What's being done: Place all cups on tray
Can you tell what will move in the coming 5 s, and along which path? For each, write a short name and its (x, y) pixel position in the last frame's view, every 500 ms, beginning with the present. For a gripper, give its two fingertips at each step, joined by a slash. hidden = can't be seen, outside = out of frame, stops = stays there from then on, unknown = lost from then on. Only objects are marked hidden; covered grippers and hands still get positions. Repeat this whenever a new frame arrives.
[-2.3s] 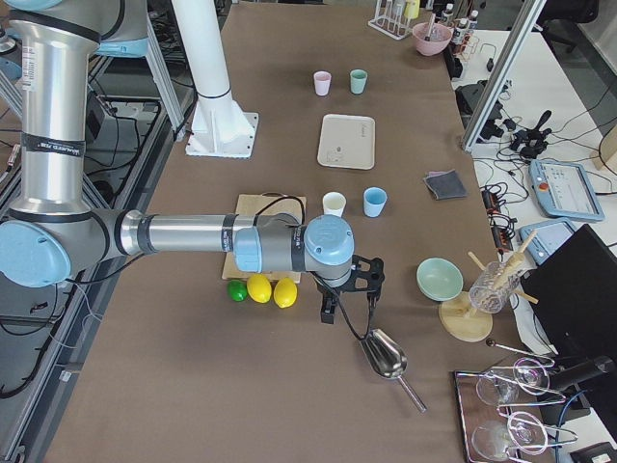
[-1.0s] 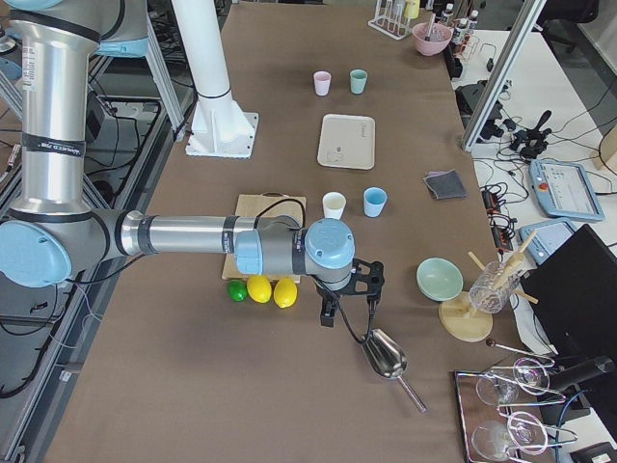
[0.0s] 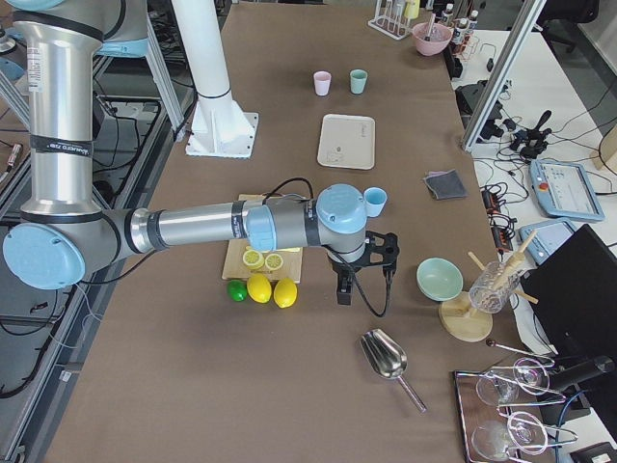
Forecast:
white cup: hidden hidden hidden hidden (334, 206) (334, 206) (334, 206) (334, 206) (336, 189) (339, 169) (341, 150)
robot's left gripper: outside outside (363, 3)/(362, 6) (362, 14)/(362, 18) (347, 40)/(347, 45) (332, 56)/(333, 62) stops
robot's right gripper: (350, 262)/(347, 296) (361, 232)/(359, 265) (358, 230)/(361, 262) (361, 218)/(363, 248) (355, 211)/(353, 238) (348, 201)/(348, 225) (340, 199)/(342, 221) (335, 209)/(336, 227) (337, 212)/(337, 213) (339, 185)/(339, 186) (342, 150)/(342, 151)

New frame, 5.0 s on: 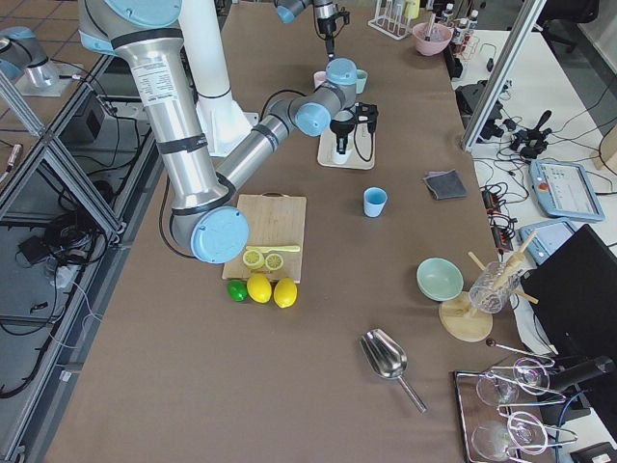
white cup: (341, 150) (340, 142) (339, 134) (337, 134) (333, 140) (330, 146) (329, 148) (329, 148) (329, 148) hidden hidden
pink cup: (322, 83) hidden hidden hidden hidden (348, 84) (344, 95) (338, 110) (335, 120) stops
robot's left gripper: (332, 57)/(331, 63) (328, 63)/(327, 69) (321, 72)/(319, 78) (320, 78)/(320, 79) (333, 71)/(333, 71) (344, 76)/(344, 76) (344, 92)/(344, 92) (333, 110)/(333, 110) (333, 114)/(333, 114) (338, 106)/(338, 109) (348, 79)/(347, 88)
robot's right gripper: (342, 152)/(342, 153) (341, 135)/(341, 136) (340, 130)/(340, 131) (339, 131)/(339, 132) (338, 134)/(338, 135) (331, 144)/(331, 145) (337, 136)/(335, 148) (359, 124)/(356, 143) (380, 148)/(378, 168) (384, 181)/(385, 202) (380, 197)/(381, 218)

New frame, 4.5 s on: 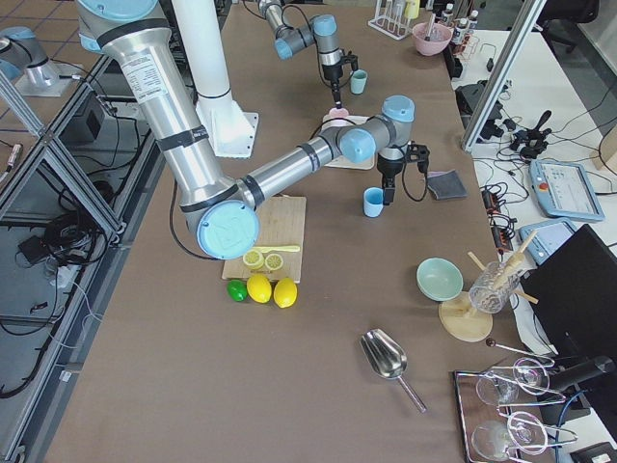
blue cup: (374, 202) (374, 202) (374, 202) (375, 197) (380, 177) (385, 158) (388, 147) (391, 137) (388, 126) (364, 130) (360, 141)
robot's left gripper: (339, 105)/(339, 108) (348, 77)/(348, 87) (360, 62)/(359, 71) (372, 50)/(370, 60) (375, 60)/(372, 70) (371, 61)/(369, 70) (364, 69)/(362, 78) (359, 81)/(358, 85) (363, 72)/(363, 72) (365, 84)/(365, 84) (363, 94)/(363, 94)
robot's right gripper: (384, 184)/(385, 205) (379, 197)/(381, 218) (370, 199)/(371, 219) (370, 203)/(370, 208) (378, 180)/(378, 181) (384, 163)/(384, 163) (388, 154)/(388, 154) (390, 144)/(390, 144) (386, 132)/(386, 132) (362, 134)/(362, 134) (357, 148)/(357, 148)

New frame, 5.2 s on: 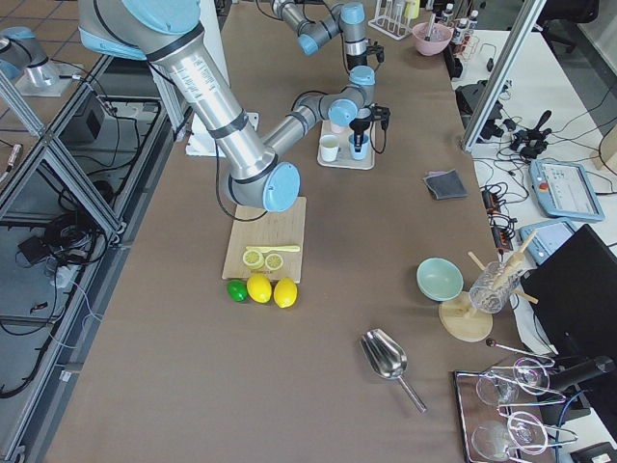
robot's left gripper: (360, 99)/(360, 99) (354, 112)/(354, 112) (355, 115)/(355, 115) (360, 108)/(361, 113) (372, 75)/(373, 84) (385, 36)/(384, 44) (378, 20)/(378, 27) (372, 5)/(370, 13) outside outside outside
robot's right gripper: (357, 150)/(357, 151) (362, 144)/(362, 148) (370, 128)/(367, 144) (379, 123)/(376, 141) (392, 125)/(391, 144) (398, 157)/(400, 179) (396, 214)/(399, 239) (384, 259)/(385, 288) (356, 292)/(357, 325) (341, 307)/(341, 342) (339, 306)/(340, 341)

